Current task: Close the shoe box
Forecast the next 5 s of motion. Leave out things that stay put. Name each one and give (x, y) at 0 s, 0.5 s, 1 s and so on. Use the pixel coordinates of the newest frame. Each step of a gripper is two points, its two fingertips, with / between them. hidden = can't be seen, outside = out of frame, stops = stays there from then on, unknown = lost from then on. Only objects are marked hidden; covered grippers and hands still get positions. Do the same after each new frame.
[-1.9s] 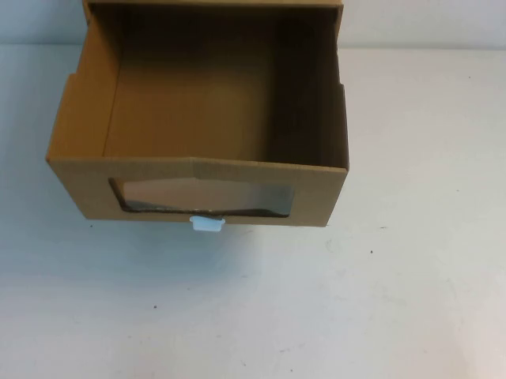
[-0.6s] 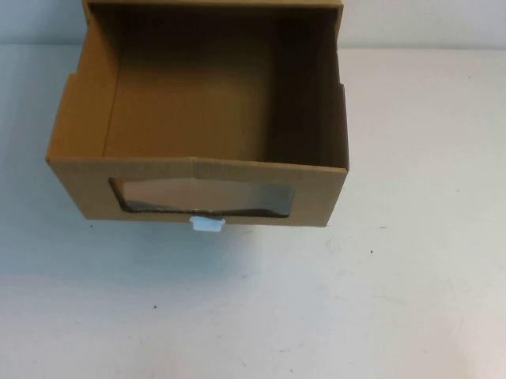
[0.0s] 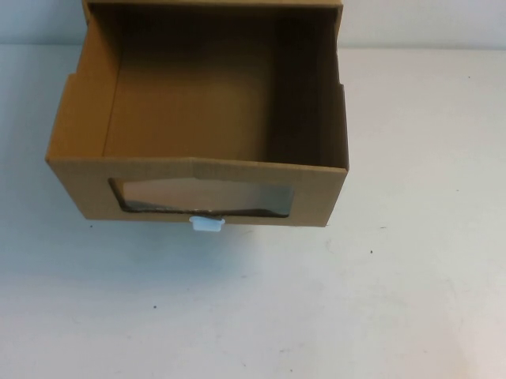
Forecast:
brown cardboard shoe box drawer: (202, 113) (202, 113) (203, 113) (204, 114) (204, 114) (205, 114) (205, 114) (207, 111) (210, 96) (213, 76) (217, 62)
robot's right gripper: outside outside outside outside outside outside (329, 278)/(330, 278) (213, 201)/(213, 201) (223, 134)/(223, 134) (234, 71)/(234, 71) (240, 40)/(240, 40)

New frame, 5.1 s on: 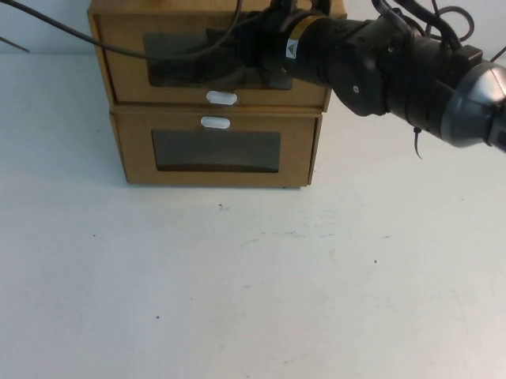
robot's left gripper: outside outside outside outside outside outside (17, 363)/(17, 363) stops
robot's right gripper: (240, 37)/(240, 37) (246, 32)/(246, 32) (458, 77)/(458, 77) outside outside outside outside outside outside outside outside

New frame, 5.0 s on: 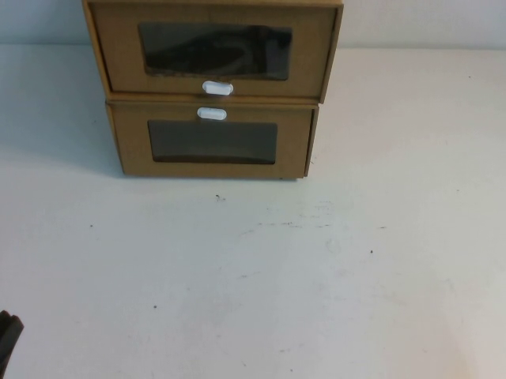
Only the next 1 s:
robot's left gripper: (17, 363)/(17, 363) (17, 363)/(17, 363) outside

